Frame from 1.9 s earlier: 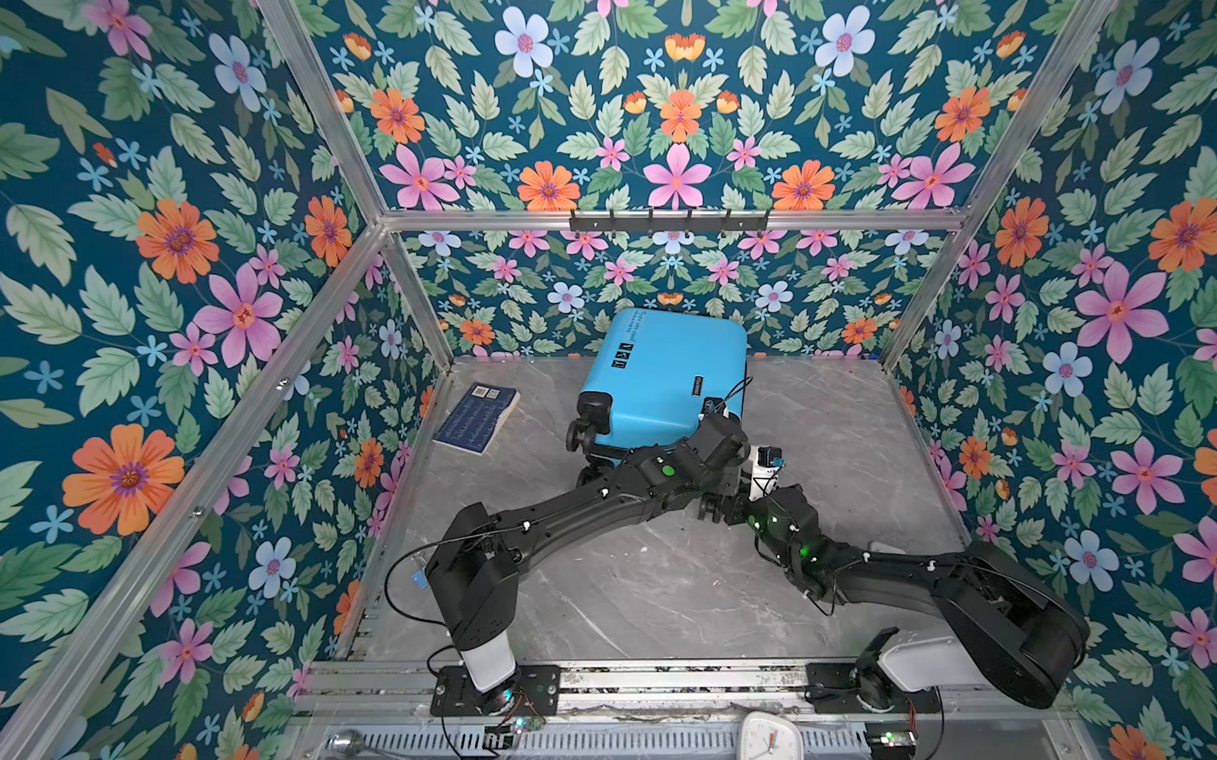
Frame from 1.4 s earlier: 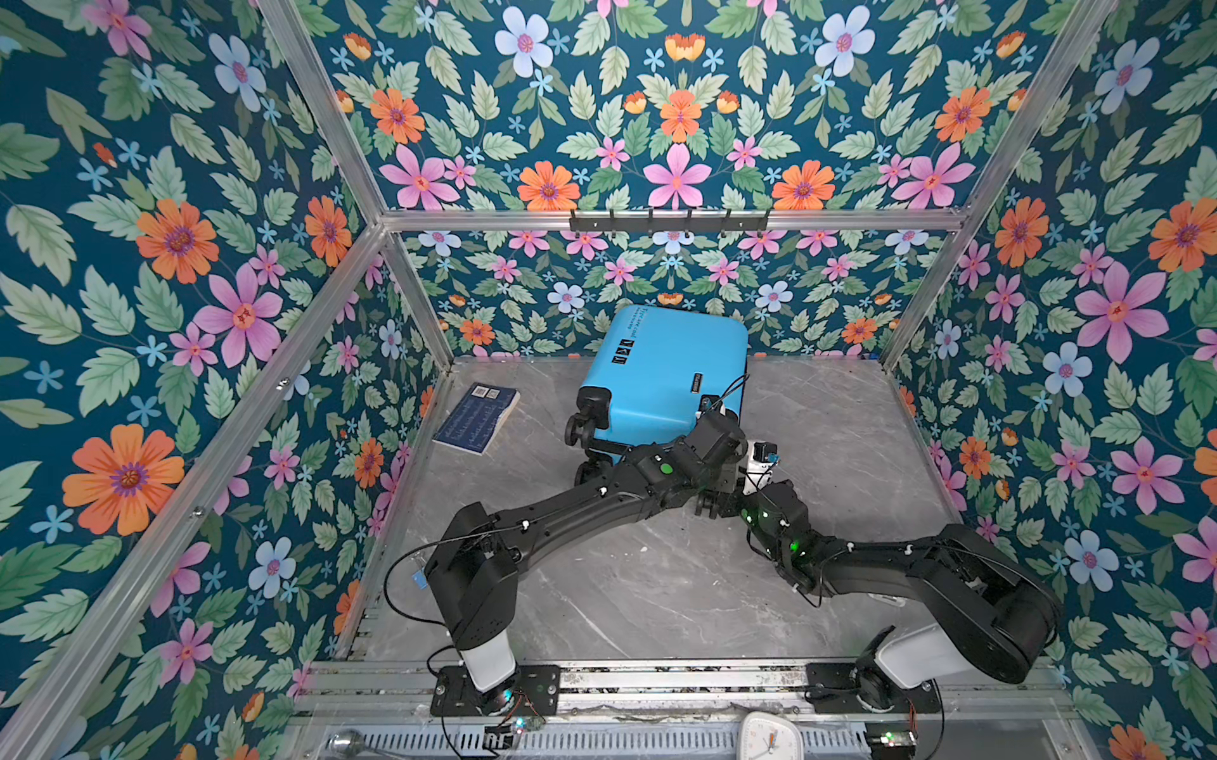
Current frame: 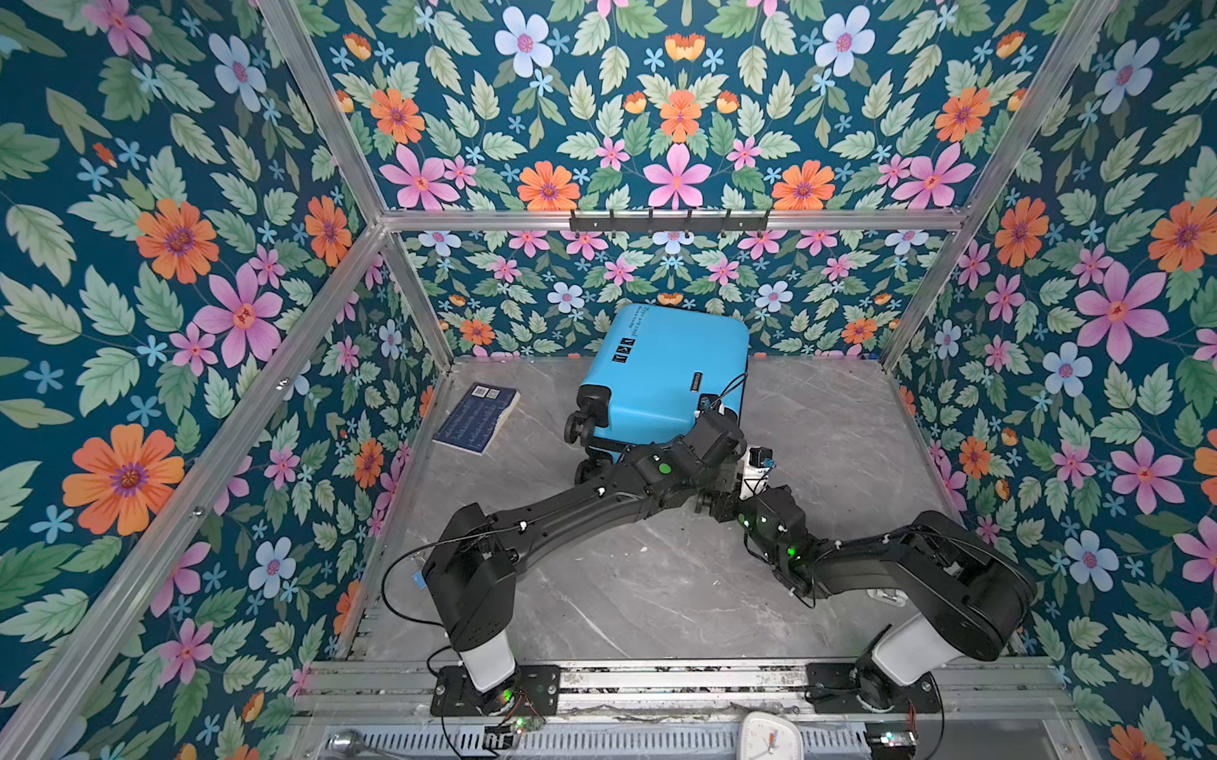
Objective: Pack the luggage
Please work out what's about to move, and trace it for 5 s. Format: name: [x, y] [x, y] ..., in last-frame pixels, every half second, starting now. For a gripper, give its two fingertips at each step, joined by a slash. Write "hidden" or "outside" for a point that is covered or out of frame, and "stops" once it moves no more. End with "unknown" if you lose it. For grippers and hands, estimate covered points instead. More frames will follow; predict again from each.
robot's right gripper: [711, 472]/[720, 470] [715, 472]/[716, 472] [719, 472]/[719, 472] [728, 477]/[729, 477] [746, 482]/[747, 482] [740, 488]/[746, 487] [716, 489]/[728, 484] [709, 483]/[716, 481] [713, 480]/[714, 479] [713, 476]/[713, 475] [721, 470]/[721, 470]

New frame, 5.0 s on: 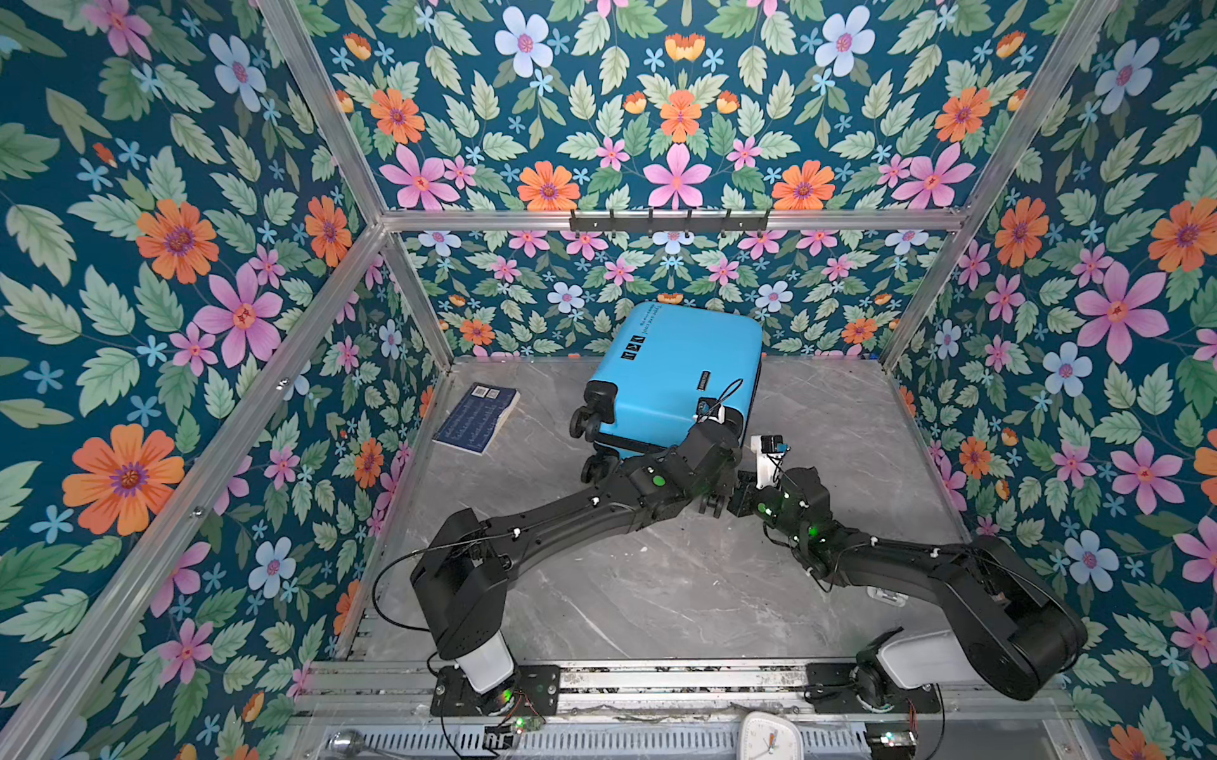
robot's right gripper: [721, 470]/[721, 470] [731, 470]/[732, 470] [736, 469]/[737, 469] [744, 473]/[744, 473] [780, 473]/[780, 473] [736, 482]/[769, 483] [721, 492]/[734, 489] [708, 486]/[713, 485] [700, 483]/[703, 482] stops

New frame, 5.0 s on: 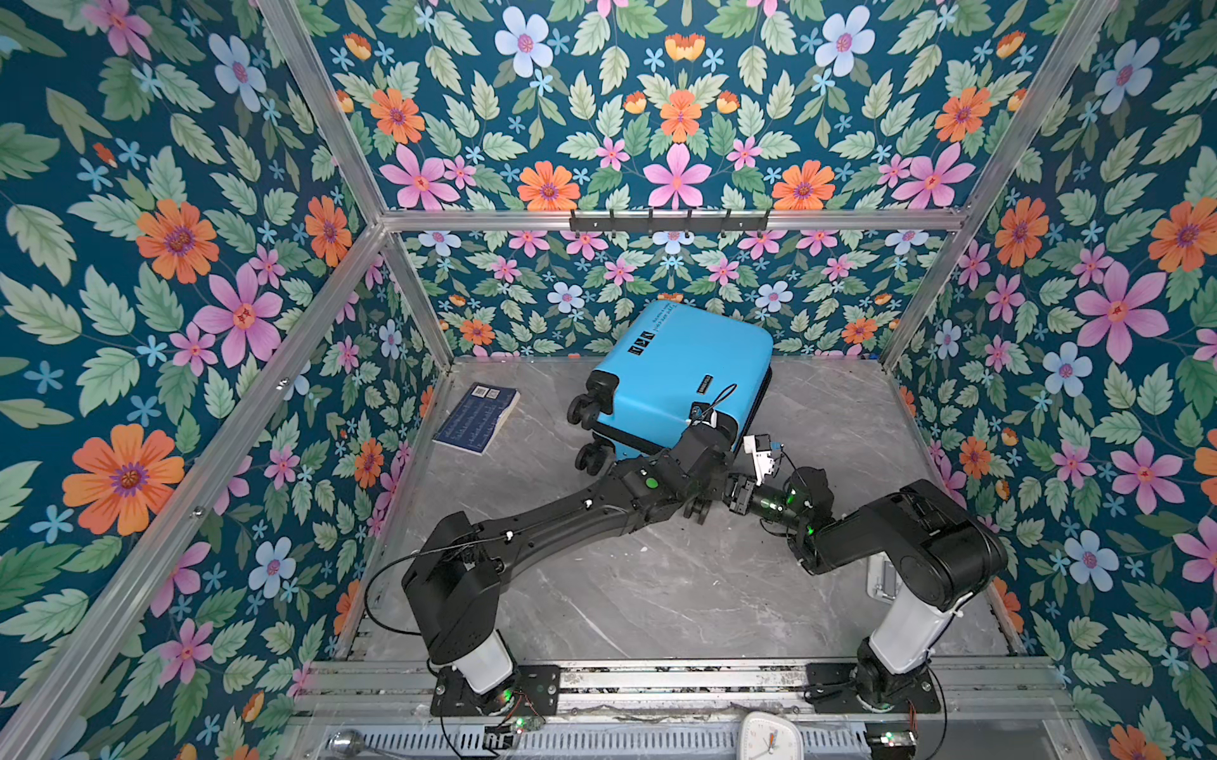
robot's left gripper: [706, 464]/[727, 468] [698, 464]/[718, 467] [683, 463]/[703, 465] [672, 465]/[692, 468] [645, 453]/[686, 461] [630, 515]/[656, 527] [645, 513]/[676, 535] [651, 512]/[682, 534] [651, 507]/[681, 529] [664, 498]/[689, 517] [678, 488]/[695, 499]
robot's right gripper: [703, 476]/[704, 476] [711, 477]/[711, 477] [711, 467]/[711, 467] [717, 461]/[717, 461] [737, 441]/[753, 444] [724, 436]/[747, 443] [678, 465]/[707, 473] [654, 462]/[695, 474] [662, 468]/[682, 473] stops

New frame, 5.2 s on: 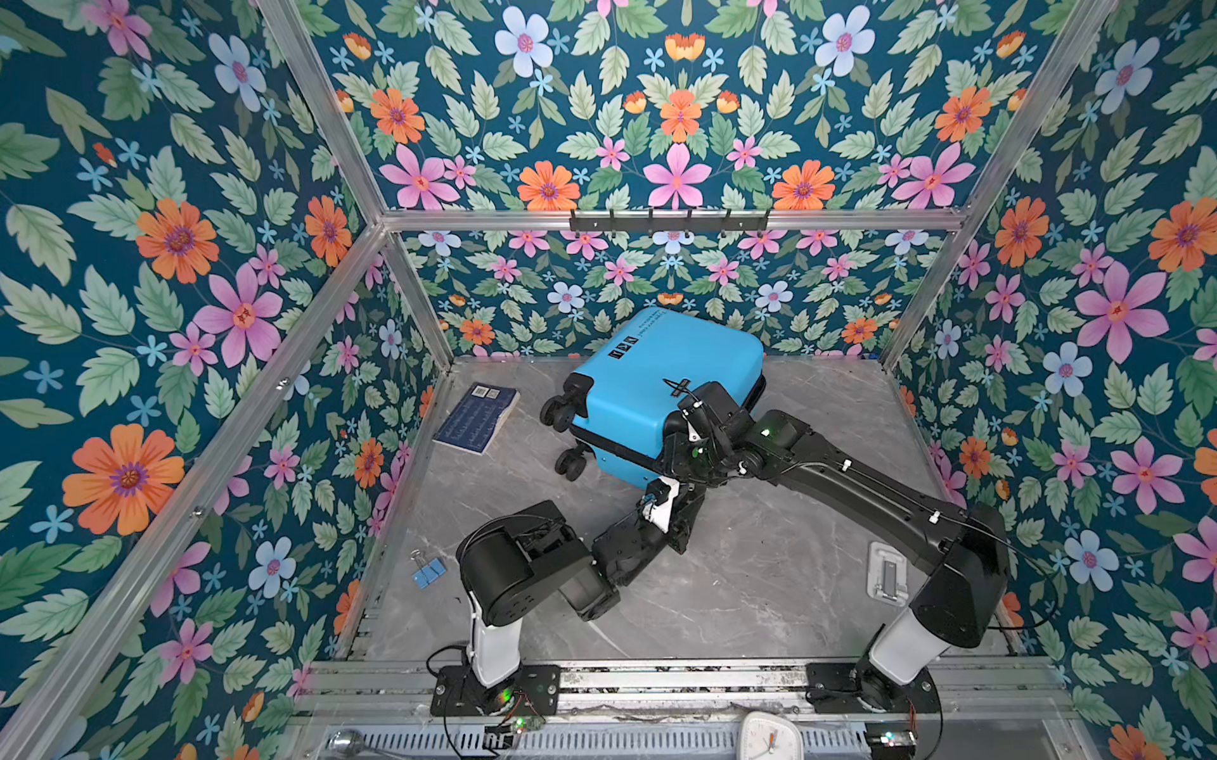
robot's left gripper: [687, 486]/[702, 496] [693, 484]/[699, 488] [689, 487]/[690, 488] [648, 488]/[673, 496] [617, 488]/[651, 496] [604, 490]/[633, 496] [614, 479]/[639, 484] [626, 477]/[638, 479] stops
robot's right gripper: [655, 465]/[678, 471] [654, 463]/[678, 469] [647, 462]/[670, 469] [643, 464]/[666, 471] [609, 464]/[632, 471] [598, 458]/[621, 466] [598, 459]/[621, 467] [597, 455]/[619, 463] [600, 459]/[623, 466] [597, 456]/[620, 464] [593, 450]/[615, 459]

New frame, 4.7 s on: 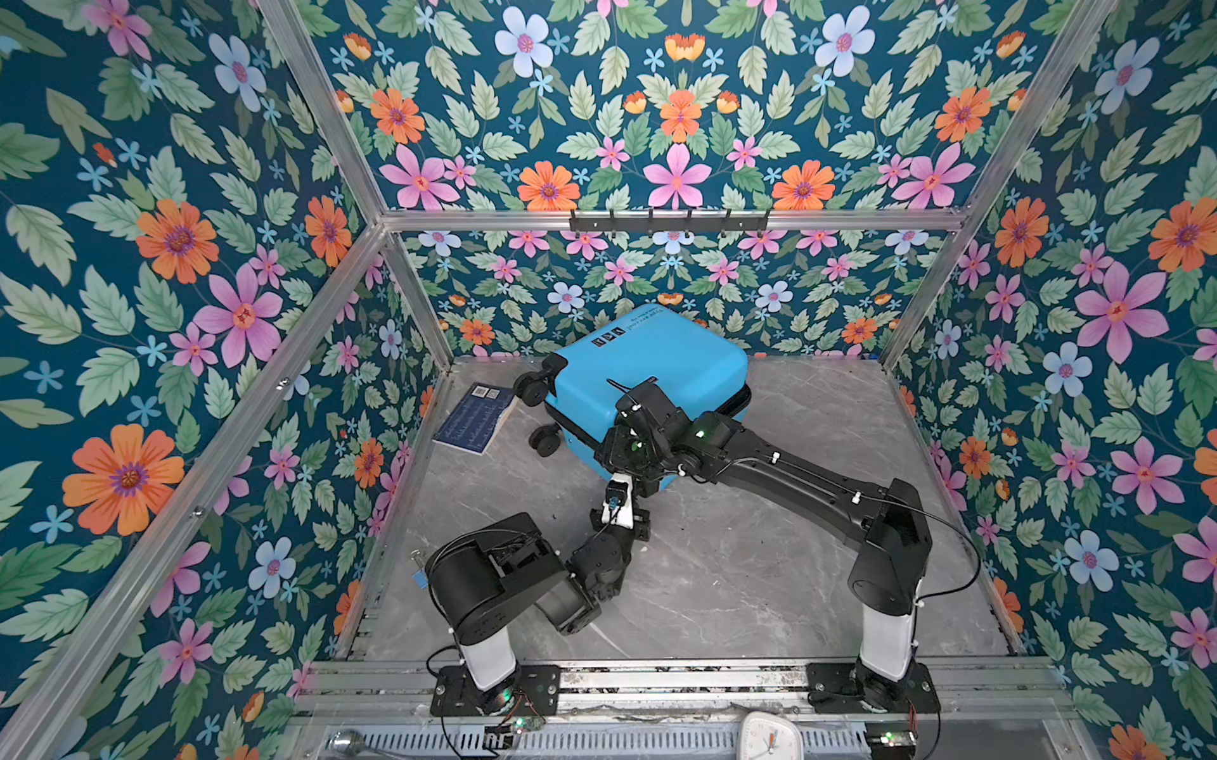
robot's left gripper: [636, 479]/[637, 479] [639, 477]/[640, 477] [645, 489]/[646, 489] [608, 456]/[648, 462] [656, 448]/[693, 461] [622, 456]/[663, 462] [633, 459]/[671, 466] [629, 452]/[668, 464] [644, 458]/[674, 471] [657, 459]/[676, 467] [671, 438]/[691, 444]
robot's right gripper: [594, 455]/[617, 463] [593, 450]/[614, 459] [601, 452]/[622, 461] [628, 454]/[648, 463] [676, 446]/[708, 461] [717, 497]/[751, 509] [717, 507]/[750, 519] [715, 507]/[749, 520] [716, 509]/[745, 520] [693, 511]/[716, 515] [675, 492]/[691, 490]

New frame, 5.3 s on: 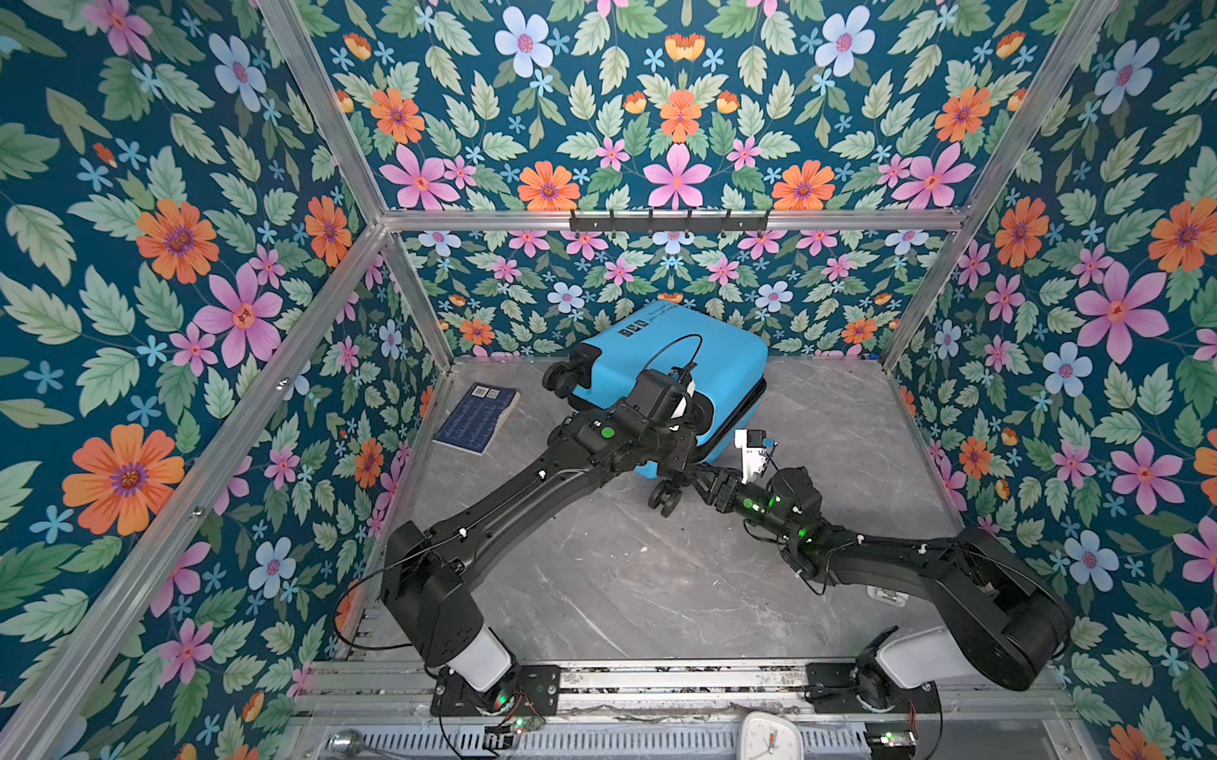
robot's left gripper: [679, 437]/[699, 444] [681, 438]/[701, 444] [682, 438]/[702, 445] [682, 440]/[702, 447] [671, 447]/[691, 454] [665, 451]/[686, 458] [675, 449]/[695, 456] [690, 465]/[710, 471] stops
robot's right gripper: [684, 469]/[695, 470] [676, 467]/[682, 468] [675, 463]/[678, 464] [677, 462]/[678, 462] [685, 466]/[685, 466] [683, 468]/[683, 468] [691, 464]/[691, 464] [705, 475]/[705, 475] [706, 469]/[706, 469] [712, 463]/[712, 463] [716, 462]/[716, 462]

